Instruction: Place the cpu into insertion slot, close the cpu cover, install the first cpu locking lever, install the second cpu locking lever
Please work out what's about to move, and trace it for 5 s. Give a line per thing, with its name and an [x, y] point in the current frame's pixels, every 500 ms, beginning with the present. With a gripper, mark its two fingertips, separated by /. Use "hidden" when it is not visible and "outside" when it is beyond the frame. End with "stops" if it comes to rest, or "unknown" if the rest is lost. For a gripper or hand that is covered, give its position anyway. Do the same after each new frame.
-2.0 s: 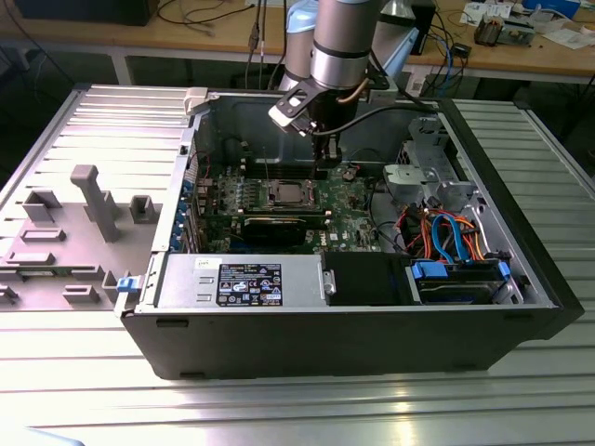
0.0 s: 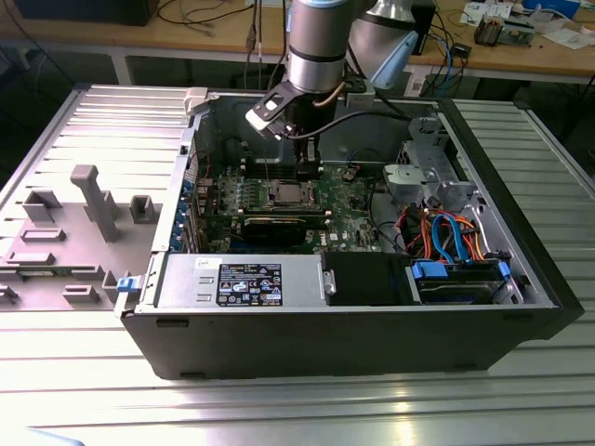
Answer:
metal CPU locking lever: [310, 185] [308, 185] [306, 186] [304, 186] [302, 187] [297, 190] [293, 193] [291, 196] stops
gripper: [302, 180]/[302, 179] [298, 181]/[298, 180] [298, 181]/[298, 180] [298, 181]/[298, 180] [293, 182]/[293, 182] [285, 186]/[285, 186] [280, 189]/[280, 188] [278, 192]/[278, 192] [278, 191]/[278, 191] [286, 190]/[286, 190] [289, 190]/[289, 190]

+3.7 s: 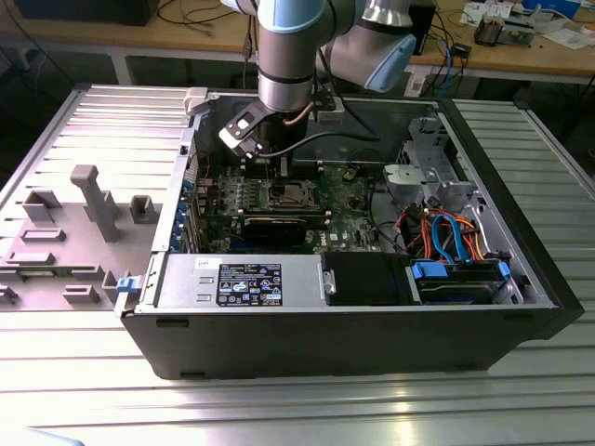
gripper: [278, 193]/[278, 192] [279, 190]/[279, 190] [289, 190]/[289, 190] [290, 190]/[290, 190] stops

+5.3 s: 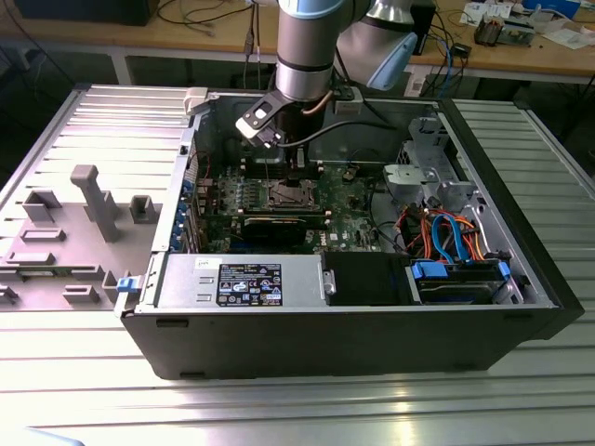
gripper: [292, 185]/[292, 184] [292, 181]/[292, 181] [292, 180]/[292, 179] [292, 179]/[292, 179] [292, 178]/[292, 178] [293, 173]/[293, 173] stops

